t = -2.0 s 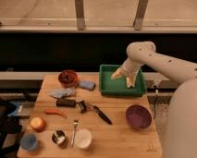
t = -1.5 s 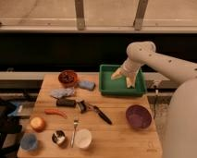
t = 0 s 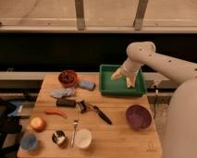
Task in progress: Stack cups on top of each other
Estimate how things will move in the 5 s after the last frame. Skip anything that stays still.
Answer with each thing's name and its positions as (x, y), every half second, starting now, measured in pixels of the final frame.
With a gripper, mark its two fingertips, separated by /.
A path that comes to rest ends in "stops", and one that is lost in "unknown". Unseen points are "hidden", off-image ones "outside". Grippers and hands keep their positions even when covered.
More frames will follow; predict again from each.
robot's right gripper: (115, 79)/(134, 85) (115, 79)/(134, 85) (115, 79)/(134, 85) (105, 82)/(124, 85) (93, 91)/(112, 90) (78, 105)/(97, 98) (71, 112)/(90, 102) (68, 115)/(86, 105) (59, 124)/(77, 112) (57, 132)/(76, 119) (58, 136)/(77, 124)

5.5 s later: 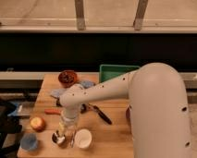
small metal cup: (59, 138) (60, 135) (61, 132) (58, 123) (45, 122) (33, 127) (27, 132) (27, 137) (26, 139) (30, 141) (30, 141)
robot's right gripper: (62, 136)/(76, 128) (68, 132)/(71, 131) (68, 129)/(69, 128) (67, 120)/(68, 119) (54, 115)/(55, 114) (38, 123)/(39, 121) (35, 125)/(36, 124) (32, 133)/(38, 127) (25, 142)/(42, 124) stops

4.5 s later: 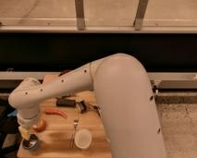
small metal cup: (30, 141) (30, 141) (30, 142) (30, 142) (31, 140) (32, 139) (33, 137) (41, 129) (58, 122) (76, 119) (86, 123)
blue plastic cup: (30, 143) (30, 143) (30, 143) (30, 143) (32, 142) (33, 140) (34, 139) (41, 130) (59, 124) (77, 121) (86, 125)
robot's right gripper: (24, 142)/(42, 123) (24, 142)/(42, 123) (29, 141)/(47, 123) (31, 140)/(48, 124) (34, 140)/(46, 128) (38, 135)/(40, 133) (40, 132)/(41, 131) (46, 125)/(47, 124) (65, 118)/(66, 117) (84, 114)/(85, 113) (97, 121)/(98, 121)

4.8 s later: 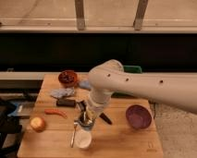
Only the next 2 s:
small metal cup: (86, 120) (86, 127) (84, 129) (83, 132) (81, 134)
blue plastic cup: (86, 122) (86, 129) (85, 132) (83, 135) (82, 137)
robot's right gripper: (94, 117)/(95, 117) (95, 125)/(96, 124) (90, 128)/(91, 127) (83, 134)/(96, 127) (78, 136)/(99, 126)

